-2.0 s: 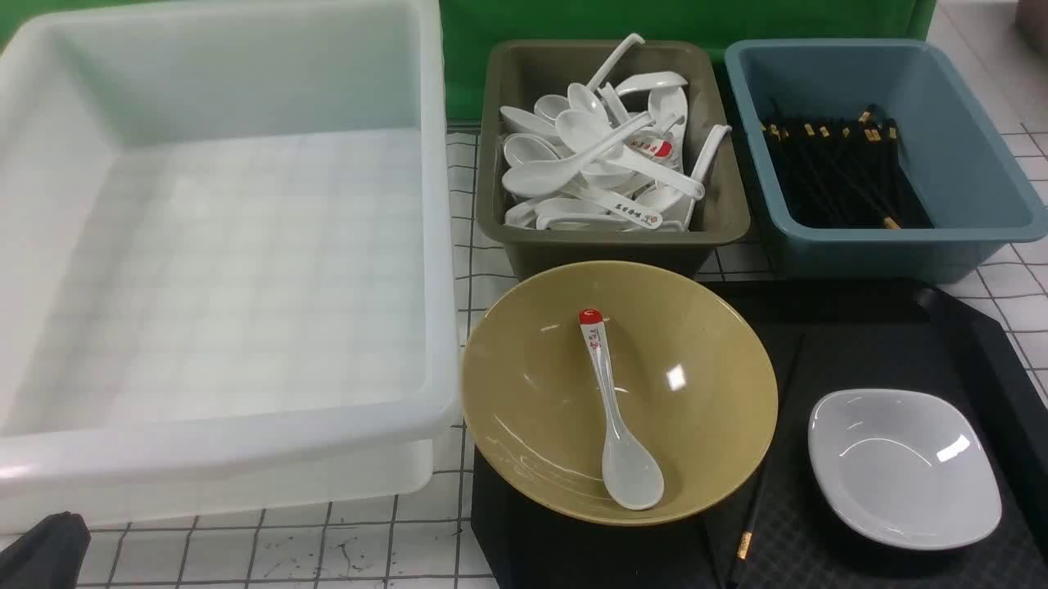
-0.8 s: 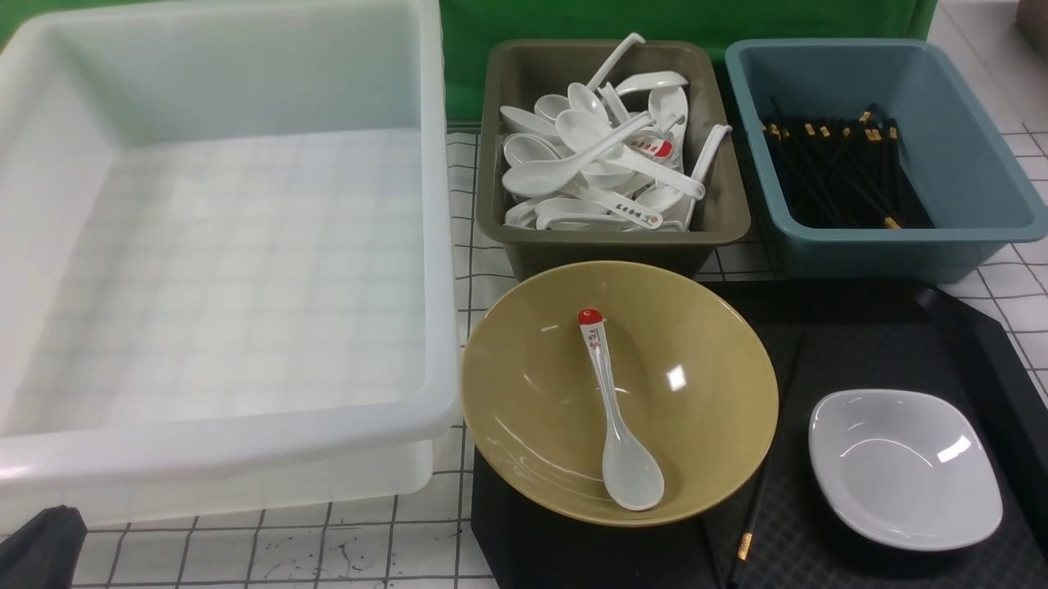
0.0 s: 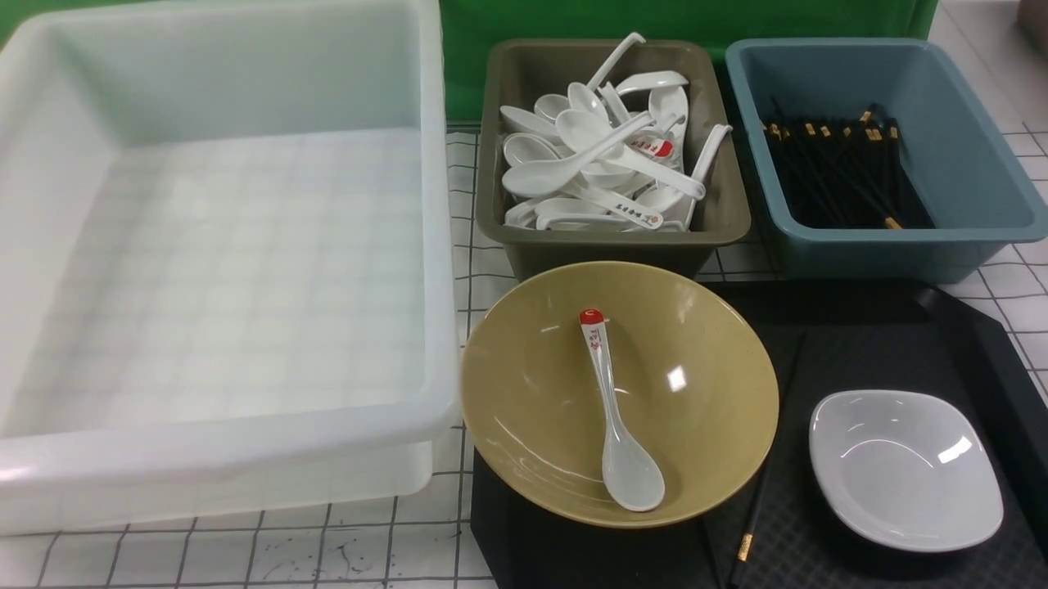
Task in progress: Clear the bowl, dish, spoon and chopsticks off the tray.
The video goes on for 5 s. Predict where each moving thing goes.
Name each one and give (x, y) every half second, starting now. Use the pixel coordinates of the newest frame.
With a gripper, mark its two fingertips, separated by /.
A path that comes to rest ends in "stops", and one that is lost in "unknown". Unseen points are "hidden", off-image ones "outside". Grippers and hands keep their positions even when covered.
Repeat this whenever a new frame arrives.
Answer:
white spoon with red tip: (619, 419) (619, 419) (619, 419) (616, 421) (620, 357) (629, 209) (584, 163) (560, 175) stops
large tan bowl: (619, 393) (619, 393) (619, 393) (619, 391) (619, 389) (619, 389) (619, 389) (619, 389) (624, 391) (613, 364) (455, 193)
robot's left gripper: outside outside (549, 292)/(550, 292) (589, 344)/(635, 370) (604, 373)/(609, 376) (656, 81)/(656, 82) (568, 71)/(608, 91) (470, 110)/(542, 142) (511, 267)/(569, 306) (557, 332)/(575, 344) (642, 228)/(644, 229)
robot's right gripper: outside outside outside (1039, 494)/outside (1022, 489)/outside (1016, 485)/outside (1012, 483)/(1046, 489) stops

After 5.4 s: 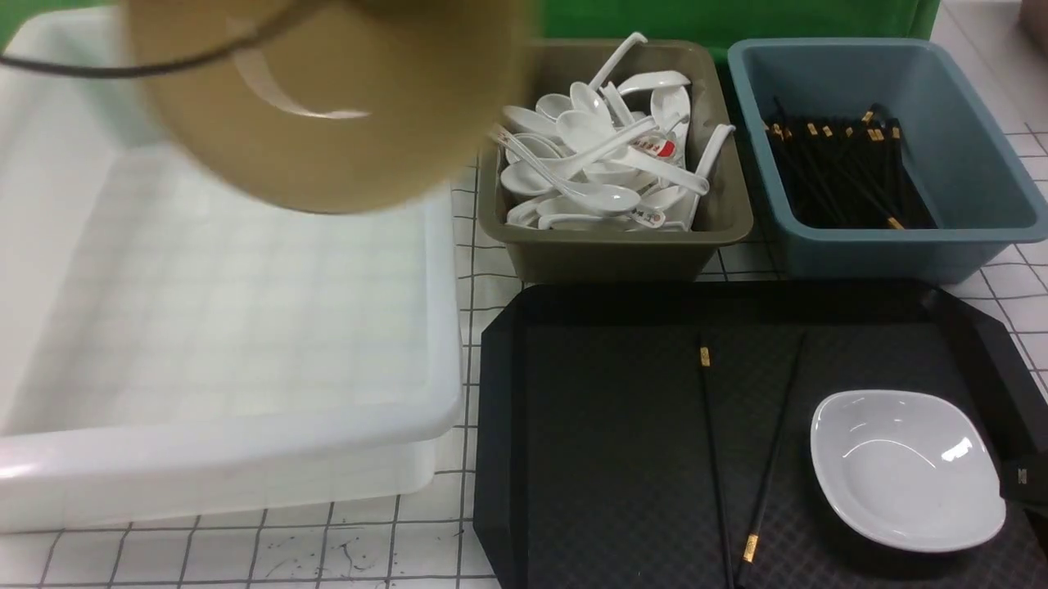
large tan bowl: (327, 57) (156, 294) (108, 303) stops
small white dish: (906, 470) (906, 470) (906, 470) (897, 465) (889, 460) (621, 187) (357, 229) (330, 296) (327, 342) (333, 346) (339, 351)
robot's left gripper: outside (26, 280)/(30, 279) outside/(25, 247) outside outside (14, 281)/(15, 281) (5, 285)/(6, 285) (11, 294)/(12, 294) (12, 296)/(13, 296) (17, 303)/(19, 303) (23, 301)/(24, 300)
robot's right gripper: (1005, 481)/(1040, 486) (990, 475)/(1024, 478) (928, 518)/(993, 507) (955, 487)/(1038, 489) (931, 458)/(956, 460) (658, 147)/(666, 144) (406, 183)/(413, 179) (379, 255)/(386, 251) (339, 282)/(376, 267) (475, 35)/(529, 22) (800, 394)/(849, 380)

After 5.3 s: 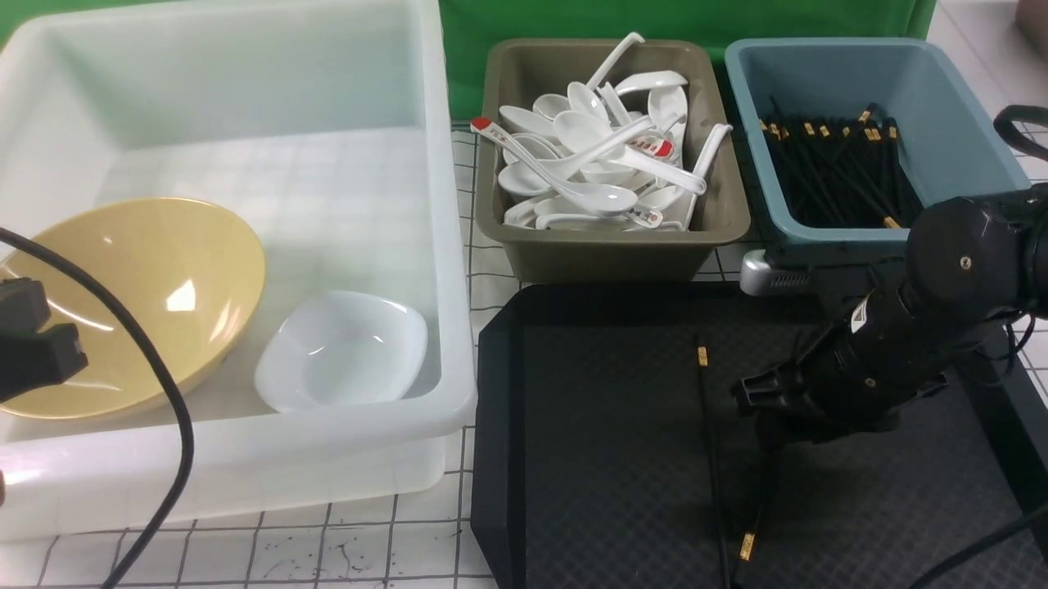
black chopstick with gold band: (771, 456) (782, 459) (822, 466) (879, 204) (879, 108) (864, 165) stops
black chopstick with gold band: (712, 463) (712, 463) (712, 463) (712, 463) (712, 463) (712, 463) (716, 461) (720, 457) (792, 286) (884, 58) (820, 167)
robot's left gripper: (29, 301)/(30, 301) (38, 302)/(39, 302) (37, 299)/(38, 299) (33, 289)/(35, 289) (33, 283)/(35, 283) (34, 283)/(35, 283) (42, 287)/(43, 287) (44, 287)/(45, 287) (44, 287)/(46, 286) (47, 293)/(49, 293) (64, 340)/(65, 340)
robot's right gripper: (762, 437)/(809, 433) (758, 459)/(799, 453) (820, 476)/(828, 472) (882, 203)/(892, 199) (864, 103)/(873, 101) (834, 140)/(881, 136) (684, 419)/(731, 400) (699, 434)/(707, 429) (731, 184)/(740, 178) (851, 55)/(860, 54) (852, 107)/(892, 101)

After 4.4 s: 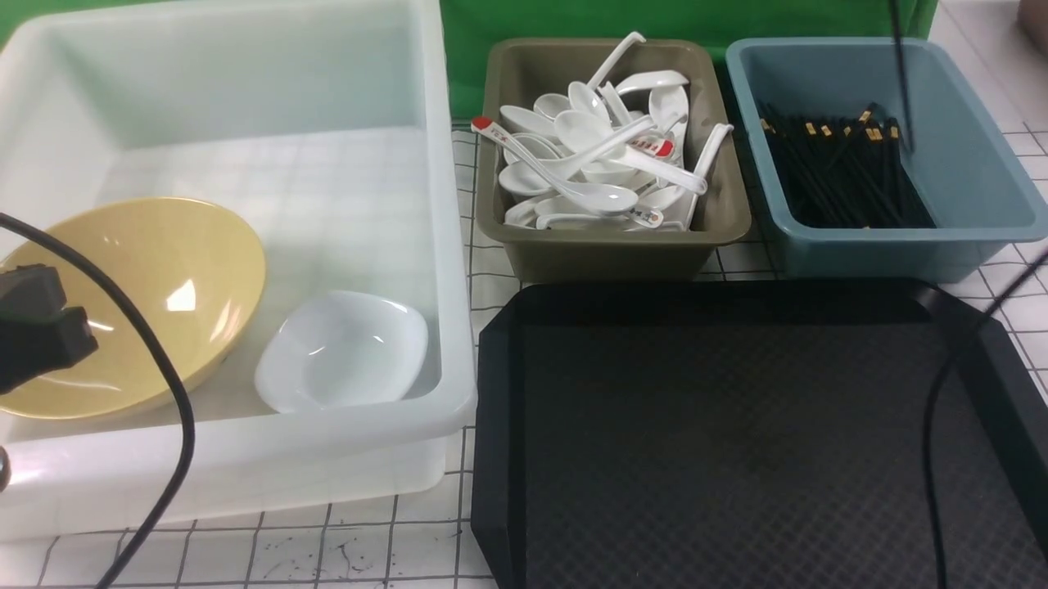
black chopstick with gold band: (897, 36) (833, 145) (830, 173) stops
robot's left gripper: (45, 287)/(46, 287) (64, 338)/(65, 338) (64, 341)/(66, 341) (64, 341)/(66, 341) (65, 342)/(66, 342) (65, 342)/(66, 342) (65, 342)/(66, 342) (69, 373)/(70, 373) (50, 520)/(52, 520) (70, 533)/(71, 533) (70, 533)/(71, 533)
robot's right gripper: outside (842, 135)/(873, 131) outside outside outside outside outside stops

